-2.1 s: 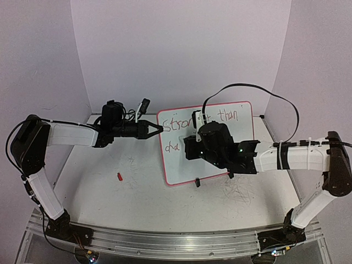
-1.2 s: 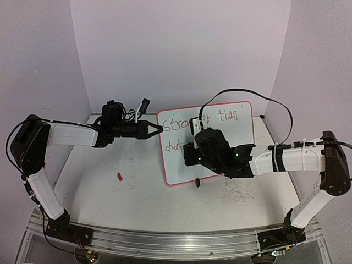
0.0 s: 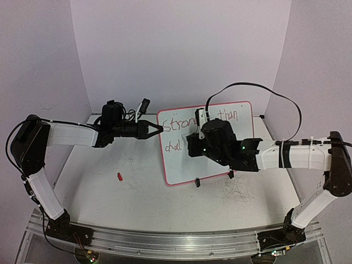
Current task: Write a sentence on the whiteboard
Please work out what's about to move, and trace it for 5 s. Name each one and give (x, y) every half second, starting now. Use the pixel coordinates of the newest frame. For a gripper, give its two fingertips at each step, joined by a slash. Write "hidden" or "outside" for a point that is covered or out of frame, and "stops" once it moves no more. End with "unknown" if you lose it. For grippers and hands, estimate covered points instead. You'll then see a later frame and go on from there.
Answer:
white marker pen: (189, 138) (188, 139) (187, 141) (187, 146) (190, 149) (197, 143) (200, 140) (198, 141) (192, 145) (190, 147) (191, 148)
right gripper: (186, 138)/(189, 136) (186, 139)/(188, 137) (185, 142)/(187, 139) (185, 146)/(187, 144) (188, 150)/(190, 147) (195, 143)/(197, 141) (197, 140)/(200, 137) (196, 141)/(198, 138) (190, 145)/(192, 143) (188, 147)/(190, 145) (189, 148)/(191, 146)

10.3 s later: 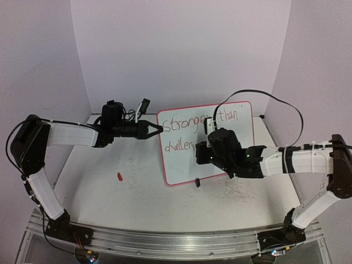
white marker pen: (197, 146) (200, 144) (203, 143) (203, 144) (201, 145) (201, 145) (203, 142) (202, 144) (201, 151) (200, 150) (206, 142)
right gripper: (195, 146)/(197, 144) (198, 145)/(200, 142) (201, 143)/(203, 141) (200, 144)/(203, 142) (199, 146)/(201, 144) (199, 145)/(201, 143) (200, 142)/(203, 140) (200, 144)/(202, 142) (198, 152)/(201, 149) (198, 150)/(200, 148) (204, 143)/(206, 140)

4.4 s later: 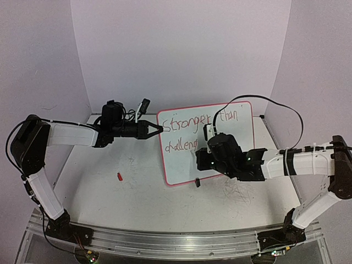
white marker pen: (197, 153) (206, 141) (205, 143) (205, 143) (206, 142) (205, 142) (207, 146) (210, 143) stops
right gripper: (195, 153)/(197, 151) (204, 142)/(206, 140) (202, 144)/(205, 142) (203, 143)/(205, 141) (203, 142)/(206, 140) (203, 143)/(205, 141) (204, 147)/(207, 145) (207, 143)/(210, 140) stops

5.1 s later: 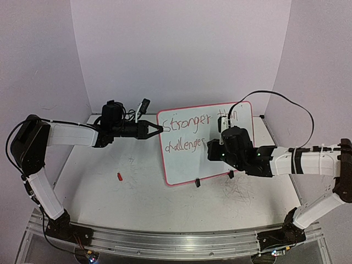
white marker pen: (209, 144) (209, 147) (210, 148) (213, 146) (213, 146) (227, 135) (227, 132) (224, 133) (220, 138) stops
left gripper: (163, 130)/(163, 128) (163, 130)/(163, 128) (163, 130)/(163, 128) (163, 130)/(163, 128) (163, 130)/(163, 128) (163, 132)/(163, 130) (151, 122)/(150, 119) (130, 130)/(129, 127) (122, 163)/(119, 160) (122, 177)/(118, 174) (123, 178)/(118, 176)
right gripper: (207, 144)/(209, 141) (207, 147)/(209, 145) (208, 148)/(210, 146) (211, 147)/(213, 144) (211, 147)/(213, 145) (225, 136)/(227, 134) (226, 132)/(228, 130) (222, 133)/(224, 131) (219, 138)/(221, 136) stops

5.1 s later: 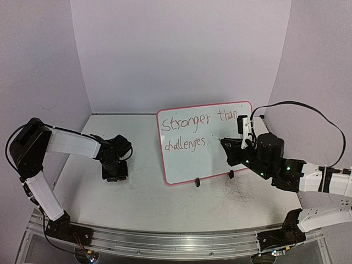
white marker pen: (221, 140) (221, 140) (220, 141) (218, 140) (211, 138) (200, 148) (190, 158) (184, 162) (181, 163) (174, 169) (158, 180)
red marker cap: (120, 177) hidden hidden (115, 120) (146, 125) (154, 141) (161, 158) (165, 166) (165, 167) (159, 174) (145, 183)
left gripper: (123, 178)/(118, 177) (122, 178)/(117, 177) (116, 162)/(113, 161) (116, 126)/(113, 123) (145, 131)/(143, 128) (152, 146)/(151, 143) (159, 162)/(158, 158) (163, 169)/(162, 166) (162, 170)/(161, 167) (158, 176)/(157, 172) (144, 185)/(143, 182)
right gripper: (220, 141)/(222, 139) (220, 141)/(221, 139) (219, 142)/(221, 140) (217, 142)/(218, 139) (209, 139)/(210, 137) (199, 149)/(200, 146) (188, 159)/(189, 156) (182, 163)/(183, 160) (179, 164)/(180, 161) (169, 172)/(169, 169) (153, 182)/(153, 179)

